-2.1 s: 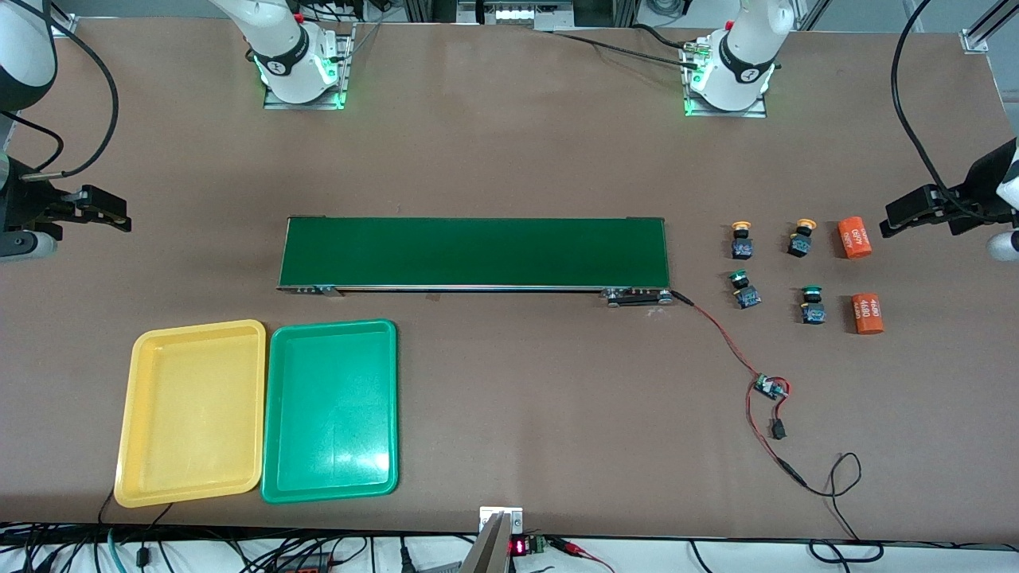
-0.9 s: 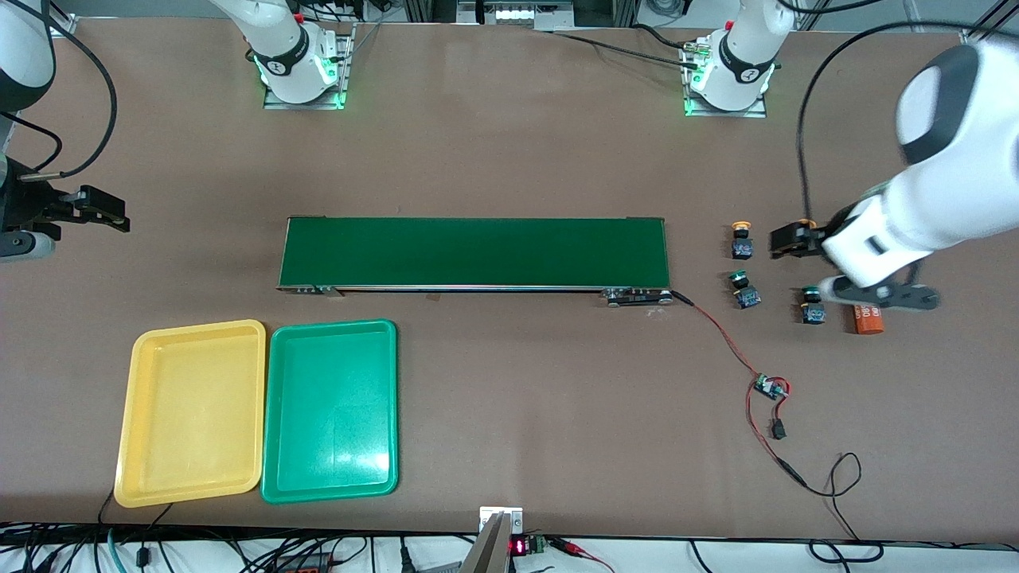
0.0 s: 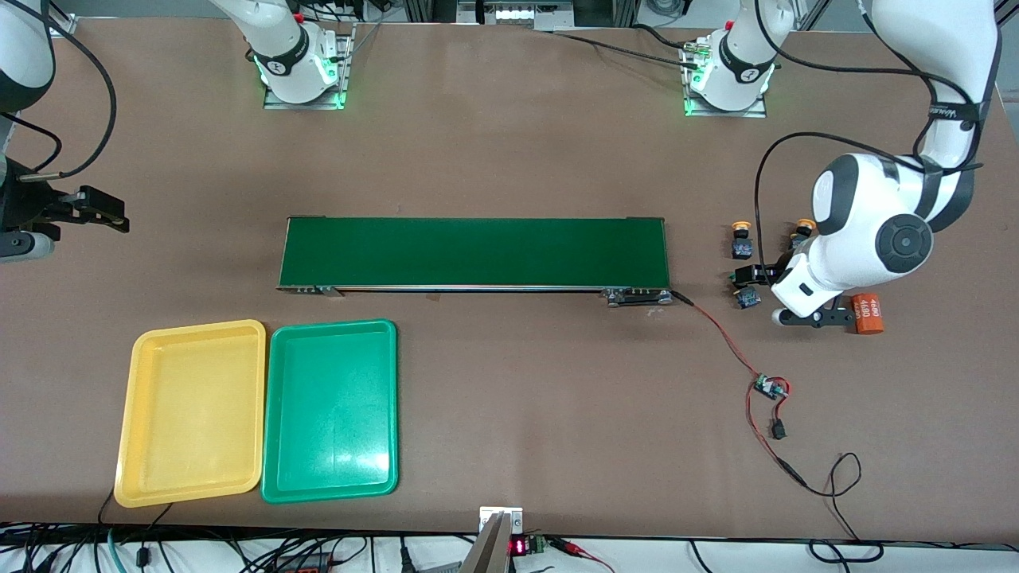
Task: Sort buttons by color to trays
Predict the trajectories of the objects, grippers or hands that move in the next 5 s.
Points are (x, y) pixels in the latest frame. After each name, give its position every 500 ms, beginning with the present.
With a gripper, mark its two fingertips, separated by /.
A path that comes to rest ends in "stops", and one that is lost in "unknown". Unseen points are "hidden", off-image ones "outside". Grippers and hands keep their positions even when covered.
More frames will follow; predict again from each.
green push button: (744, 288) (744, 288) (744, 288) (744, 290) hidden hidden hidden hidden (620, 251) (611, 251) (601, 251)
robot's left gripper: (740, 280)/(784, 280) (726, 287)/(766, 279) (720, 293)/(758, 285) (732, 293)/(750, 289) (712, 285)/(731, 285) (644, 258)/(663, 262) (624, 248)/(643, 253) (616, 247)/(653, 257) (716, 276)/(761, 274) (782, 296)/(827, 292) (801, 308)/(843, 308)
robot's right gripper: (61, 235)/(124, 227) (63, 236)/(126, 228) (92, 243)/(150, 235) (120, 218)/(173, 213) (180, 178)/(229, 179) (267, 194)/(315, 194) (295, 210)/(342, 211) (301, 210)/(348, 211) (300, 211)/(347, 212) (318, 215)/(364, 218) (373, 219)/(417, 222)

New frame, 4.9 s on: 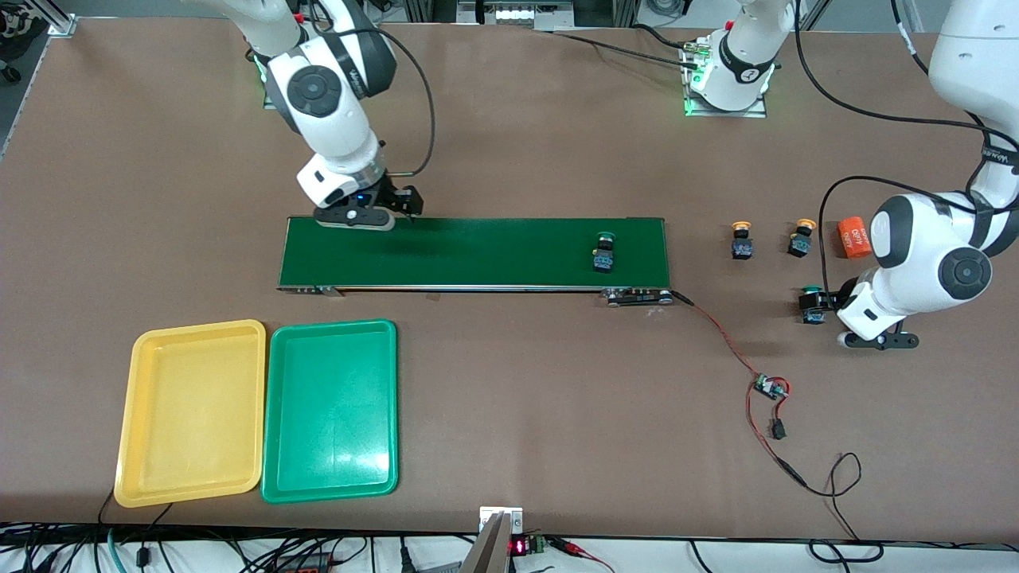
green push button: (603, 251) (593, 251) (585, 251) (576, 251) (566, 251) (557, 251) (548, 251) (538, 251) (529, 251) (519, 251) (509, 251)
green push button: (812, 304) (812, 304) (811, 305) hidden hidden hidden hidden (611, 244) (602, 244) (593, 244) (582, 244)
robot's left gripper: (803, 307)/(845, 307) (793, 309)/(833, 310) (798, 309)/(815, 311) (773, 308)/(793, 314) (657, 263)/(677, 268) (631, 252)/(649, 256) (604, 249)/(633, 253) (693, 291)/(737, 286) (800, 303)/(846, 295) (853, 302)/(895, 303) (842, 303)/(884, 308)
robot's right gripper: (367, 218)/(411, 221) (376, 225)/(420, 228) (376, 225)/(420, 228) (369, 226)/(414, 230) (364, 223)/(410, 228) (369, 227)/(415, 232) (383, 235)/(427, 238) (394, 232)/(437, 234) (400, 235)/(443, 236) (416, 243)/(457, 246) (417, 245)/(458, 247)

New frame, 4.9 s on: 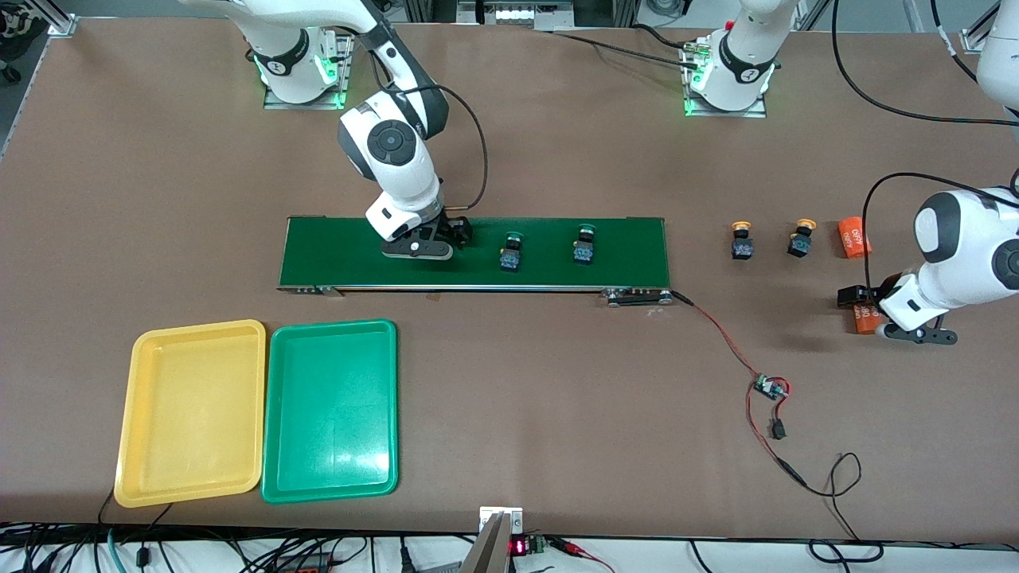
green push button: (511, 251) (502, 251) (493, 251) (483, 251) (474, 251) (465, 251) (455, 251) (447, 250) (441, 248) hidden hidden
green push button: (584, 244) (575, 244) (566, 244) (557, 244) (547, 244) (538, 244) (529, 244) (519, 244) (510, 244) (501, 244) (491, 244)
orange cylinder: (868, 314) (868, 314) (866, 314) hidden hidden hidden hidden (624, 252) (615, 246) (605, 243) (596, 243)
robot's left gripper: (841, 303)/(882, 307) (847, 310)/(889, 314) (848, 317)/(878, 320) (847, 323)/(869, 328) (786, 311)/(807, 324) (678, 267)/(693, 286) (641, 242)/(649, 263) (619, 239)/(622, 261) (610, 232)/(611, 258) (628, 240)/(636, 283) (763, 283)/(793, 321)
robot's right gripper: (417, 244)/(458, 247) (417, 245)/(458, 247) (413, 244)/(455, 248) (406, 242)/(449, 247) (407, 242)/(450, 249) (414, 240)/(456, 249) (417, 240)/(459, 249) (420, 240)/(460, 249) (432, 244)/(453, 247) (434, 248)/(449, 249) (393, 259)/(410, 260)

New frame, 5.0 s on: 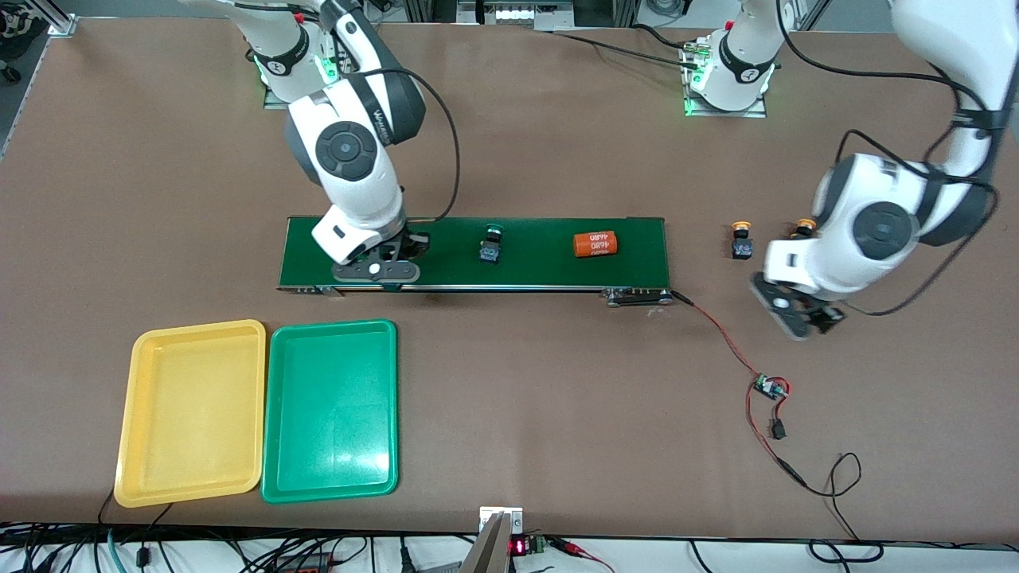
green push button: (490, 244) (483, 244) (472, 244) (462, 244) (452, 244) (442, 244) (432, 244) (422, 244) (413, 244) (408, 244) hidden
orange cylinder: (596, 244) (586, 245) (577, 245) (567, 245) (556, 245) (546, 245) (536, 245) (527, 245) (517, 245) (507, 245) (498, 245)
orange cylinder: hidden (855, 237) (855, 237) (855, 237) (855, 237) (851, 236) (857, 248) (868, 266) hidden (646, 251) (627, 241)
robot's left gripper: (772, 284)/(803, 321) (825, 284)/(867, 310) (855, 274)/(902, 284) (848, 254)/(889, 256) (839, 253)/(877, 250) (837, 246)/(862, 244) (845, 249)/(865, 248) (826, 293)/(851, 302) (705, 270)/(724, 287) (639, 242)/(648, 263) (616, 233)/(619, 254)
robot's right gripper: (388, 261)/(405, 261) (335, 311)/(353, 309) (303, 372)/(321, 370) (309, 381)/(325, 379) (298, 377)/(335, 374) (291, 325)/(333, 322) (325, 257)/(363, 260) (368, 243)/(404, 250) (374, 242)/(411, 248) (387, 239)/(422, 243) (389, 252)/(407, 254)

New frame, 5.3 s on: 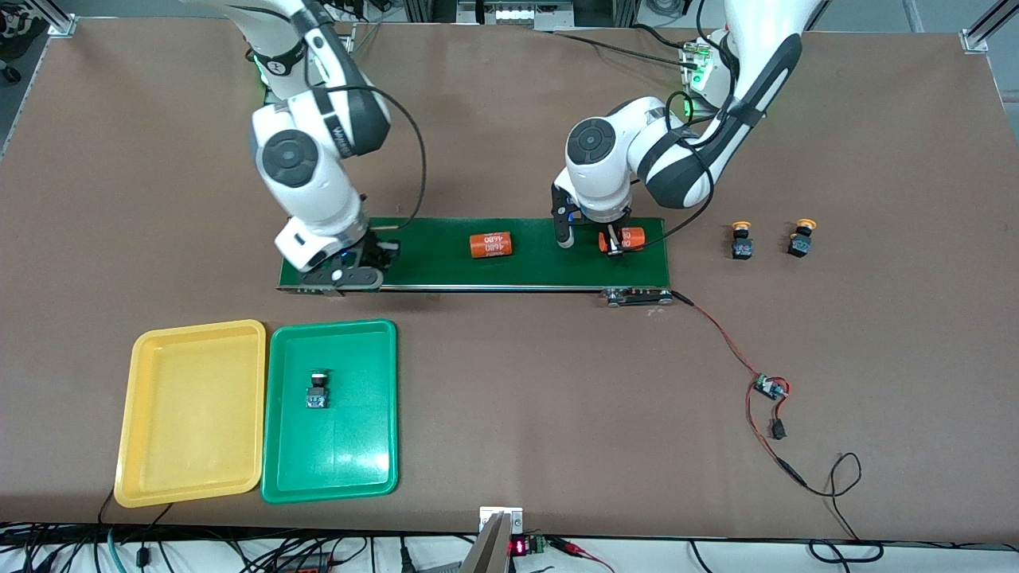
orange cylinder: (490, 245) (481, 245) (471, 245) (462, 245) (453, 245) (444, 245) (435, 245) (425, 245) (416, 245) (406, 245) (396, 245)
orange cylinder: (623, 240) (613, 241) (603, 242) (594, 242) (585, 242) (576, 242) (567, 242) (558, 242) (548, 242) (539, 242) (528, 242)
robot's left gripper: (614, 232)/(617, 252) (628, 239)/(639, 279) (715, 270)/(748, 306) (763, 268)/(807, 286) (744, 256)/(788, 260) (736, 252)/(778, 256) (722, 247)/(762, 249) (719, 241)/(756, 242) (728, 245)/(745, 245) (725, 266)/(744, 268) (641, 249)/(661, 252)
robot's right gripper: (363, 270)/(383, 270) (334, 333)/(354, 331) (322, 372)/(341, 370) (327, 374)/(357, 370) (317, 369)/(361, 364) (296, 334)/(346, 329) (299, 316)/(348, 314) (301, 311)/(350, 310) (255, 295)/(307, 294) (179, 240)/(233, 241) (171, 215)/(225, 216)

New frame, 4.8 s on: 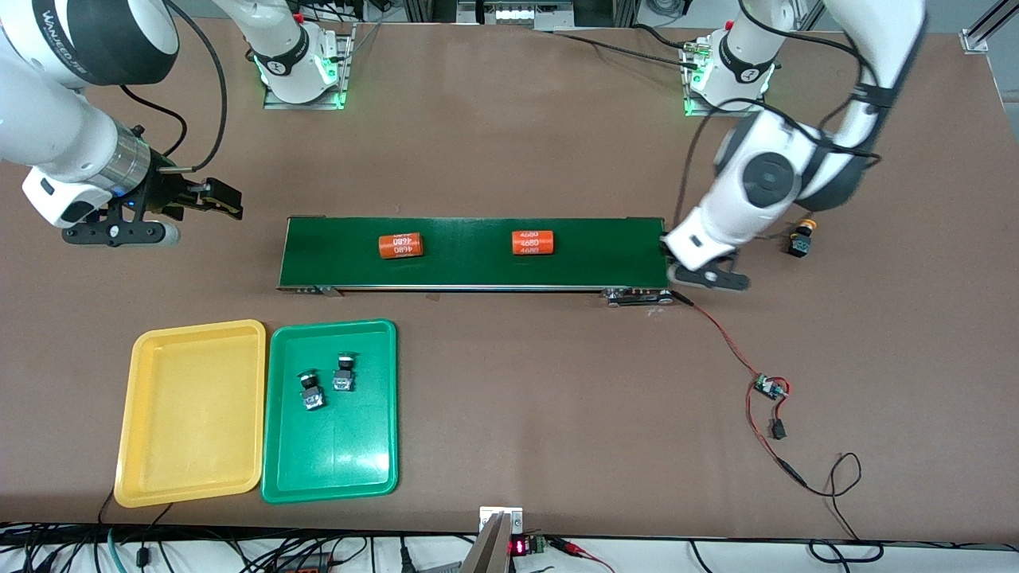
orange cylinder: (400, 245) (390, 245) (380, 245) (371, 245) (361, 245) (351, 245) (342, 245) (333, 245) (323, 245) (313, 245) (306, 245)
orange cylinder: (532, 242) (523, 242) (512, 242) (502, 242) (493, 242) (483, 242) (474, 242) (465, 242) (456, 242) (447, 242) (438, 242)
yellow push button: hidden hidden hidden (611, 251) (605, 251) (595, 251) (586, 251) (576, 251) (567, 251) (558, 251) (549, 251)
robot's left gripper: (670, 258)/(690, 261) (625, 251)/(644, 254) (613, 254)/(643, 259) (698, 276)/(743, 272) (783, 265)/(825, 265) (791, 246)/(831, 252) (785, 239)/(823, 245) (779, 242)/(816, 249) (794, 243)/(812, 249) (795, 255)/(812, 262) (703, 259)/(721, 267)
robot's right gripper: (182, 216)/(236, 215) (149, 209)/(204, 212) (141, 211)/(197, 215) (141, 210)/(196, 213) (141, 209)/(197, 213) (145, 211)/(200, 214) (146, 211)/(201, 215) (148, 212)/(202, 216) (149, 213)/(203, 216) (160, 211)/(213, 214) (217, 197)/(266, 200)

